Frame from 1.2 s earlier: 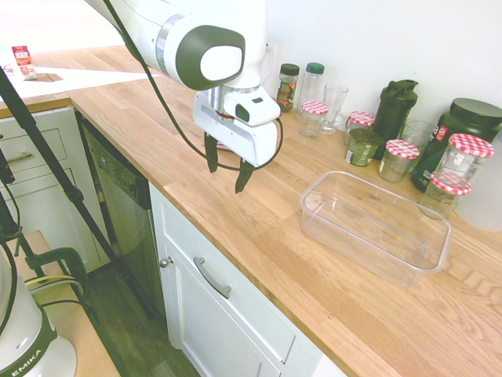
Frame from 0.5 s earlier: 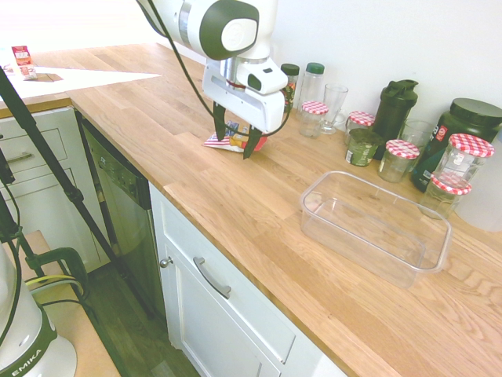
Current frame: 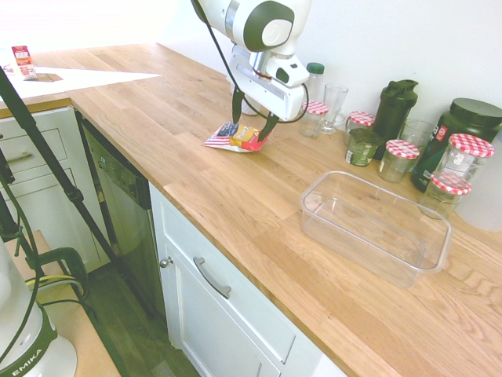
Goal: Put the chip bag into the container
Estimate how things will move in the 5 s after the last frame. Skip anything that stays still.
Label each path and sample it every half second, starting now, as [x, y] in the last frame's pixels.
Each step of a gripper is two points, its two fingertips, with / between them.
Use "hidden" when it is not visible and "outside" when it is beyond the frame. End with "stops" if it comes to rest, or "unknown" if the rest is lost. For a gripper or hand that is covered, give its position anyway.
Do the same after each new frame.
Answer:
chip bag: [236, 137] [237, 137] [234, 136] [231, 134] [231, 134] [231, 131] [238, 130] [261, 131] [298, 149] [317, 160] [332, 165]
gripper: [261, 139]/[238, 122] [260, 153]/[239, 134] [257, 155]/[237, 135] [252, 149]/[237, 134] [252, 144]/[246, 138] [255, 137]/[254, 137] [241, 95]/[241, 95] [253, 85]/[253, 85] [302, 96]/[302, 96] [343, 120]/[343, 120] [370, 135]/[370, 135]

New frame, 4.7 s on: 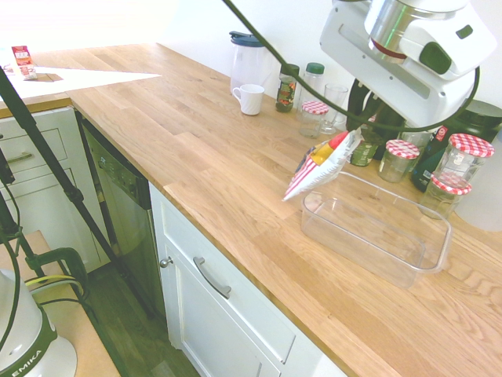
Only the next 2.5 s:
chip bag: [323, 163] [339, 168] [357, 178] [372, 194] [387, 209] [401, 224]
gripper: [357, 130]/[357, 130] [386, 147]/[385, 147] [408, 169]/[408, 169] [418, 201]/[418, 201] [415, 206]/[415, 206] [423, 201]/[419, 196]

